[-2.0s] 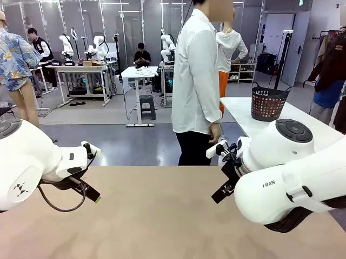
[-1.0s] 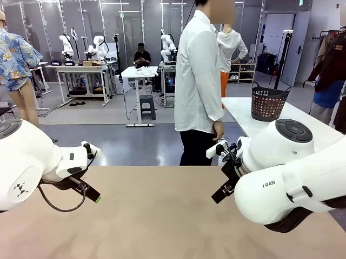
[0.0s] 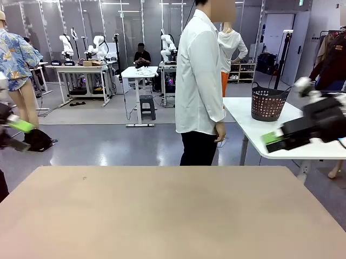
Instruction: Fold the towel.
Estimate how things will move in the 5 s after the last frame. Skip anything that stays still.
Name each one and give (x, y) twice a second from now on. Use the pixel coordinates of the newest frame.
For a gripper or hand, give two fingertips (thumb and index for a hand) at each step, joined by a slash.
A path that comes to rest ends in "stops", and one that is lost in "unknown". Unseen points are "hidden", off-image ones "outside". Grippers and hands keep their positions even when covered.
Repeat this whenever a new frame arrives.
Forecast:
black perforated basket: (269, 104) (269, 104) (269, 104) (268, 103) (257, 105) (233, 126) (238, 152) (251, 166) stops
pink towel: (268, 106) (268, 106) (268, 106) (267, 106) (257, 109) (233, 132) (237, 155) (248, 167) (245, 159) (234, 111) (172, 93)
hand on the left: (223, 139)/(217, 142) (223, 139)/(217, 142) (249, 114)/(248, 120) (260, 99)/(265, 107) (242, 100)/(249, 108) (210, 111)/(214, 126) (213, 124)/(212, 141) (236, 125)/(229, 135) (242, 144)/(246, 149) (212, 86)/(215, 88) (130, 23)/(129, 28)
hand on the right: outside outside (239, 87)/(240, 91) (245, 87)/(246, 91) (240, 91)/(243, 91) (227, 106)/(232, 105) (237, 124)/(244, 122) (257, 138)/(265, 135) (259, 138)/(265, 135) (262, 135)/(268, 135) (264, 139)/(272, 137)
robot's left gripper: (29, 132)/(27, 149) outside outside stops
robot's right gripper: (267, 151)/(264, 142) (337, 152)/(343, 133) outside outside stops

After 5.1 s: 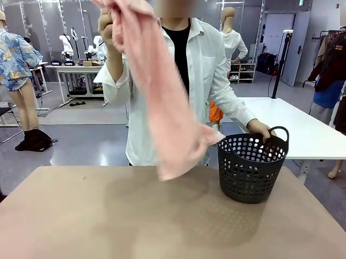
pink towel: (159, 89) (162, 126) (164, 164) (163, 183) (160, 175) (156, 168) (155, 167) (157, 167) (159, 165) (161, 164) (162, 163)
hand on the left: (114, 10)/(112, 16) (138, 50)/(138, 54) (163, 89)/(165, 93) (164, 113)/(168, 117) (131, 114)/(135, 122) (97, 115)/(103, 126) (88, 120)/(97, 131) (87, 119)/(94, 130) (93, 114)/(96, 124) (93, 111)/(96, 121) (94, 111)/(94, 121)
hand on the right: (265, 140)/(273, 137) (234, 132)/(238, 131) (202, 124)/(204, 125) (189, 118)/(187, 123) (202, 116)/(197, 124) (215, 115)/(208, 125) (227, 115)/(222, 125) (229, 115)/(224, 124) (234, 113)/(230, 121) (237, 111)/(233, 120) (238, 111)/(234, 119)
robot's right gripper: outside outside outside outside outside outside outside outside (327, 65)/(336, 79) (311, 66)/(319, 86) (303, 62)/(313, 83)

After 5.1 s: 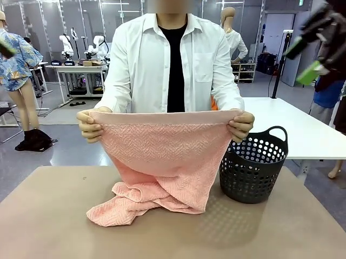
pink towel: (162, 163) (161, 162) (161, 161) (161, 158) (161, 156) (160, 155) (160, 156) (160, 157) (158, 157) (157, 155) (159, 151)
hand on the left: (94, 111)/(94, 121) (90, 110)/(92, 119) (90, 108)/(92, 117) (88, 103)/(91, 111) (87, 99)/(90, 106) (87, 98)/(89, 105) (87, 99)/(90, 107) (88, 102)/(92, 111) (117, 152)/(122, 161) (137, 182)/(131, 188) (137, 180)/(130, 187)
hand on the right: (238, 111)/(234, 119) (238, 110)/(234, 116) (239, 110)/(235, 115) (238, 106)/(234, 111) (238, 102)/(233, 107) (237, 101)/(233, 106) (237, 102)/(232, 108) (235, 106)/(230, 113) (206, 147)/(202, 156) (190, 174)/(193, 179) (188, 173)/(190, 179)
robot's left gripper: outside/(8, 58) (82, 99)/(102, 72) (95, 101)/(110, 78) (101, 119)/(112, 97) (109, 127)/(116, 111) (112, 125)/(115, 116) (113, 121)/(113, 119) stops
robot's right gripper: (290, 60)/(302, 82) (230, 67)/(240, 86) (218, 76)/(225, 93) (212, 94)/(217, 110) (209, 108)/(214, 124) (210, 114)/(213, 125) (213, 121)/(214, 124) stops

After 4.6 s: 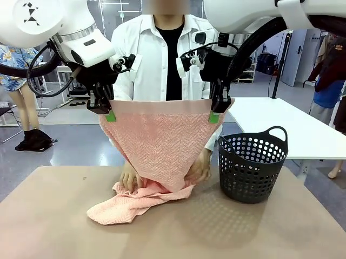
pink towel: (157, 154) (159, 150) (161, 148) (161, 152) (161, 155) (160, 135) (163, 128) (165, 134) (161, 132) (160, 141) (160, 150)
hand on the left: (141, 187)/(132, 192) (136, 179)/(129, 186) (133, 170)/(128, 178) (136, 158)/(134, 165) (138, 145)/(140, 152) (123, 79)/(122, 84) (118, 45)/(118, 49) (122, 60)/(125, 65) (118, 79)/(118, 85) (106, 86)/(108, 92) (94, 93)/(98, 99)
hand on the right: (187, 178)/(192, 183) (189, 171)/(189, 178) (189, 165)/(185, 173) (182, 156)/(178, 164) (176, 148)/(170, 155) (182, 116)/(178, 120) (199, 95)/(197, 99) (204, 89)/(201, 95) (195, 84)/(190, 88) (210, 90)/(205, 97) (224, 96)/(219, 105)

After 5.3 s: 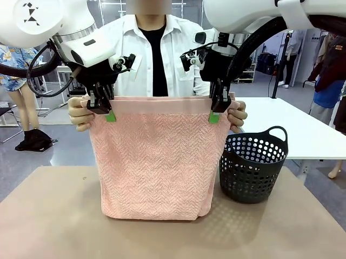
pink towel: (160, 155) (160, 155) (160, 155) (160, 154) (160, 148) (161, 145) (161, 145) (161, 146) (160, 147) (160, 146) (160, 140)
hand on the left: (87, 97)/(91, 104) (89, 98)/(93, 105) (90, 98)/(95, 107) (90, 96)/(96, 105) (89, 88)/(95, 96) (89, 84)/(94, 92) (89, 83)/(94, 91) (91, 90)/(96, 99) (95, 110)/(103, 120) (109, 184)/(107, 192) (110, 180)/(107, 189)
hand on the right: (233, 100)/(228, 111) (233, 99)/(228, 110) (233, 99)/(228, 109) (234, 97)/(227, 105) (235, 91)/(227, 99) (235, 86)/(230, 95) (235, 85)/(230, 93) (230, 96)/(225, 104) (217, 124)/(213, 133) (209, 173)/(207, 182) (206, 169)/(205, 178)
robot's left gripper: (113, 120)/(113, 119) (113, 120)/(113, 119) (109, 124)/(115, 110) (101, 100)/(107, 81) (101, 93)/(107, 71) (109, 107)/(115, 87) (114, 110)/(116, 105) stops
robot's right gripper: (213, 122)/(213, 122) (213, 122)/(213, 122) (212, 113)/(215, 126) (216, 93)/(219, 107) (217, 80)/(220, 97) (211, 92)/(214, 108) (209, 108)/(210, 109) stops

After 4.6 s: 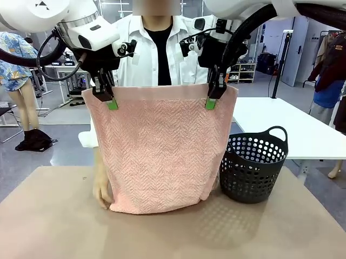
pink towel: (160, 146) (160, 139) (160, 132) (161, 125) (161, 118) (162, 106) (161, 102) (162, 105) (162, 114) (162, 121) (163, 121)
hand on the left: (112, 201)/(108, 209) (109, 175)/(107, 184) (106, 148)/(106, 158) (113, 119)/(116, 128) (118, 96)/(120, 104) (115, 72)/(114, 80) (107, 64)/(106, 73) (103, 63)/(103, 72) (95, 76)/(93, 88) (91, 86)/(91, 99) (93, 86)/(98, 98)
hand on the right: (208, 183)/(207, 193) (206, 165)/(204, 174) (205, 147)/(202, 156) (216, 118)/(214, 127) (223, 96)/(221, 104) (224, 75)/(223, 83) (224, 71)/(223, 80) (226, 68)/(224, 74) (230, 76)/(232, 88) (232, 83)/(232, 97) (230, 83)/(225, 93)

